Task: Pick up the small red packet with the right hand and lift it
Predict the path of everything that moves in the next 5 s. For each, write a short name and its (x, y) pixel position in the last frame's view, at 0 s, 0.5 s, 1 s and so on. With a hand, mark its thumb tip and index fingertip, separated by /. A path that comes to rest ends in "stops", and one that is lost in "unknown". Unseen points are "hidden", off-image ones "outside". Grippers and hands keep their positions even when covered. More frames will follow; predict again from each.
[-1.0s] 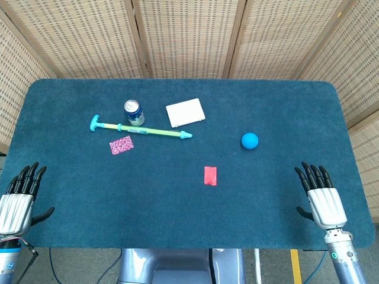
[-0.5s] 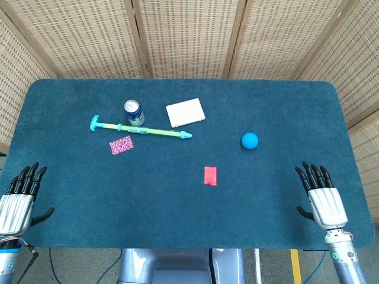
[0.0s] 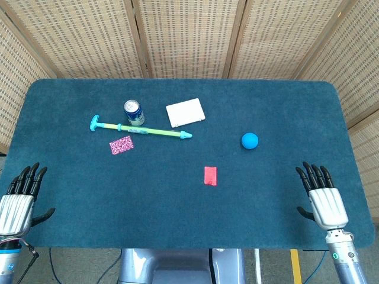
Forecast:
left robot hand: (54, 209)/(46, 168) (53, 209)/(46, 168) (52, 207)/(43, 166) (49, 205)/(39, 164) (46, 202)/(33, 161) stops
right robot hand: (298, 208)/(297, 168) (289, 206)/(287, 166) (259, 196)/(253, 157) (225, 195)/(216, 158) (208, 192)/(200, 157) (208, 186)/(201, 153) (208, 181)/(203, 151) (208, 170)/(201, 146) (207, 184)/(199, 156) (203, 190)/(198, 159) (207, 182)/(203, 159)

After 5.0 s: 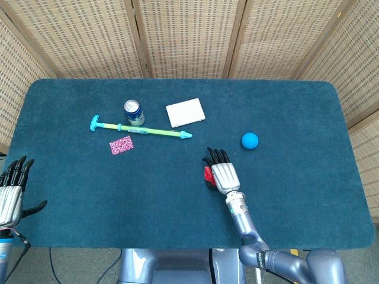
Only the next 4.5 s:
small red packet: (210, 175) (211, 174) (210, 175) (210, 176) (210, 175) (210, 174) (207, 171) (204, 159) (205, 146) (210, 149)
right robot hand: (207, 182)/(203, 159) (210, 180)/(210, 173) (209, 183)/(208, 179) (208, 184)/(208, 180) (208, 182)/(207, 179) (207, 180)/(207, 177) (204, 174)/(203, 172) (203, 162)/(201, 159) (203, 149)/(202, 146) (209, 151)/(207, 148)

